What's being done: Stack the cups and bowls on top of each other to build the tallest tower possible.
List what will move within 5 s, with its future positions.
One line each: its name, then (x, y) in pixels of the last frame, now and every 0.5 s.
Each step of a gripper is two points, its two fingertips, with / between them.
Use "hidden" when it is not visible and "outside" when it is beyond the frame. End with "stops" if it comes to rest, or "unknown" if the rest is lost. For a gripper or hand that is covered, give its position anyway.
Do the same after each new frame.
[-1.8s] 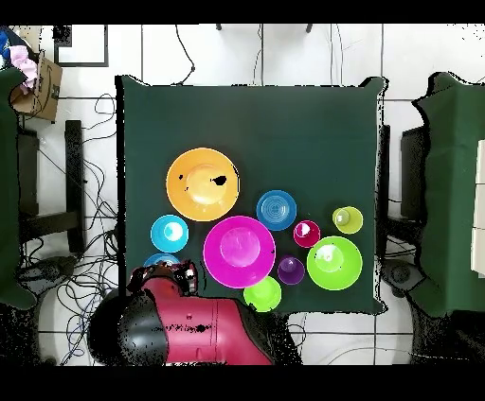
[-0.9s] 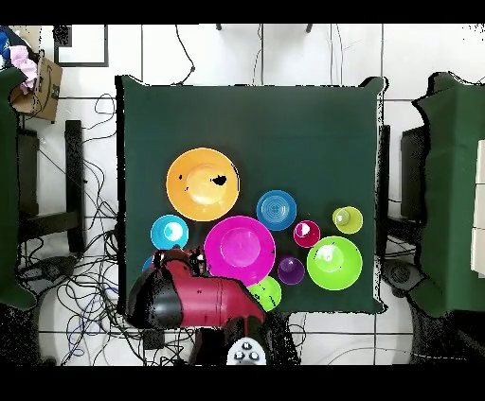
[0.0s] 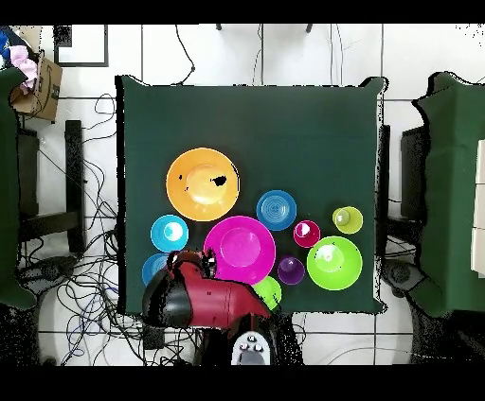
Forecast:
gripper: (193, 248)/(209, 249) (199, 250)/(216, 252) (257, 243)/(274, 248) (286, 255)/(302, 259) (289, 262)/(304, 263) (289, 265)/(303, 266) (295, 257)/(310, 257) (298, 249)/(313, 249) (292, 252)/(306, 251) (288, 257)/(302, 256) (290, 258)/(303, 256)

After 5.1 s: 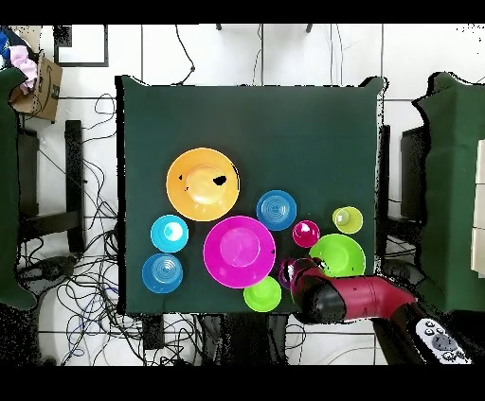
gripper: (289, 258)/(303, 256) (300, 255)/(314, 254) (317, 255)/(332, 254) (310, 254)/(324, 253) (293, 255)/(307, 253) (293, 255)/(307, 254) (303, 255)/(317, 254) (307, 255)/(321, 254) (306, 261)/(320, 259) (306, 269)/(319, 267) (310, 274)/(323, 272)

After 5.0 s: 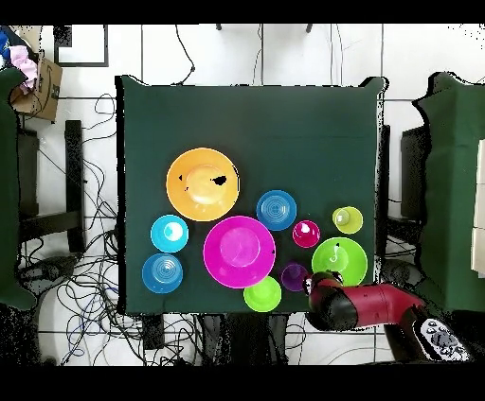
large green bowl: (339, 264) (345, 261) (354, 258) (355, 257) (369, 270) (371, 277) (355, 270) (318, 251) (272, 239) (267, 229) (285, 220)
gripper: (311, 273)/(324, 271) (318, 269)/(332, 267) (327, 260)/(330, 260) (329, 260)/(330, 260) (341, 261)/(341, 261) (347, 271)/(347, 271) (323, 259)/(323, 259) (285, 239)/(285, 239) (238, 231)/(238, 231) (239, 222)/(239, 222) (258, 212)/(258, 212)

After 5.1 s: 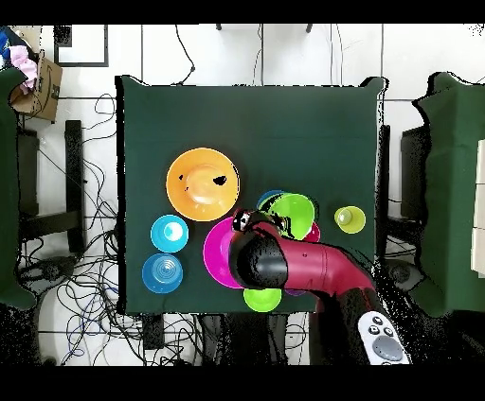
large green bowl: (289, 219) (289, 216) (287, 217) (290, 218) (292, 217) (295, 214) (296, 209) (294, 210) (294, 219) (296, 225) (296, 225)
crimson cup: (306, 234) (306, 234) (307, 234) (312, 236) (315, 238) (318, 239) (316, 237) (318, 242) (319, 247) (321, 252) (323, 253)
gripper: (260, 209)/(260, 209) (261, 206)/(261, 206) (260, 209)/(260, 209) (264, 212)/(264, 212) (266, 210)/(266, 210) (269, 208)/(269, 208) (270, 204)/(270, 204) (269, 205)/(269, 205) (268, 211)/(268, 211) (271, 223)/(271, 223) (271, 226)/(271, 226)

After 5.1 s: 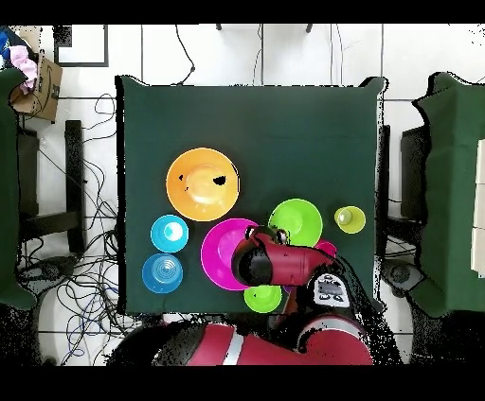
large magenta bowl: (237, 254) (236, 255) (235, 256) (230, 260) stops
gripper: (271, 226)/(271, 226) (270, 224)/(270, 224) (267, 224)/(273, 225) (267, 227)/(280, 229) (267, 227)/(281, 229) (263, 227)/(277, 230) (255, 226)/(269, 228) (252, 225)/(266, 227) (254, 227)/(268, 229) (264, 229)/(279, 232) (263, 230)/(279, 233)

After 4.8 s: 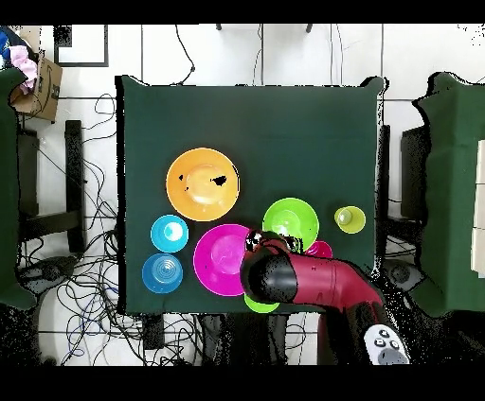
gripper: (264, 231)/(280, 234) (253, 227)/(269, 230) (226, 230)/(243, 231) (220, 234)/(236, 235) (224, 232)/(239, 234) (228, 228)/(243, 230) (226, 221)/(241, 223) (227, 213)/(242, 215) (226, 212)/(240, 214) (224, 212)/(239, 214) (226, 208)/(240, 210)

